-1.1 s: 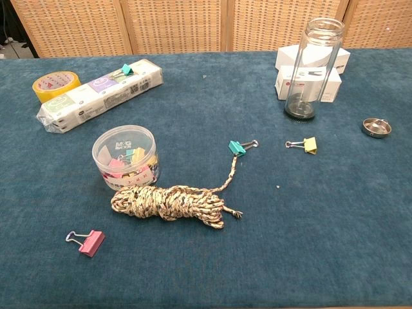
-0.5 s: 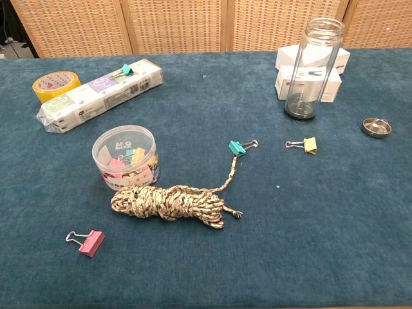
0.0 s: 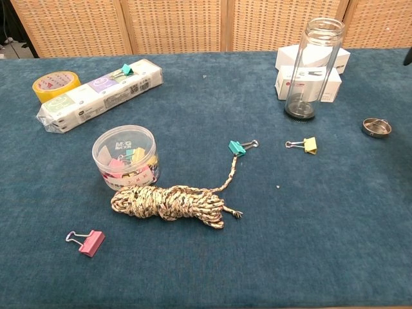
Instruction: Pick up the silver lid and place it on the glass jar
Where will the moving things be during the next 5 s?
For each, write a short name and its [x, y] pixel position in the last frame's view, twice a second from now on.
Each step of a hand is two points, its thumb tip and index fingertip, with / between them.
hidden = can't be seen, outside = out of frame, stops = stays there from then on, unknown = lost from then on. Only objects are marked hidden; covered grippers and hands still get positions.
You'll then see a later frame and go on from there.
silver metal lid: [377, 128] [377, 128] [377, 128] [377, 128] [377, 128] [377, 128] [378, 125] [390, 104] [410, 66] hidden hidden
black five-fingered robot hand: [411, 88]/[405, 64] [384, 105]/[376, 85] [385, 121]/[379, 106] [378, 123]/[375, 113] [376, 122]/[376, 117] [376, 122]/[378, 120] [379, 119]/[381, 117] [388, 108]/[389, 105] outside outside outside

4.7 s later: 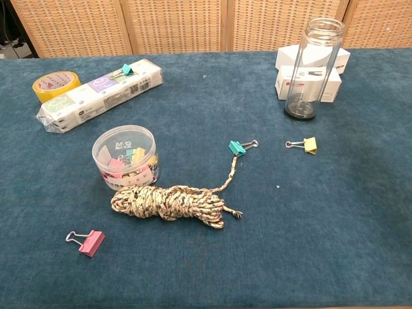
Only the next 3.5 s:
silver metal lid: hidden [325, 6] [337, 10] [335, 18] [330, 22] [326, 25] [324, 29] [324, 31]
black five-fingered robot hand: outside outside [339, 1]/[341, 0] [337, 7]/[338, 4] [332, 9]/[333, 6] [329, 12]/[330, 9] [330, 9]/[322, 7] outside

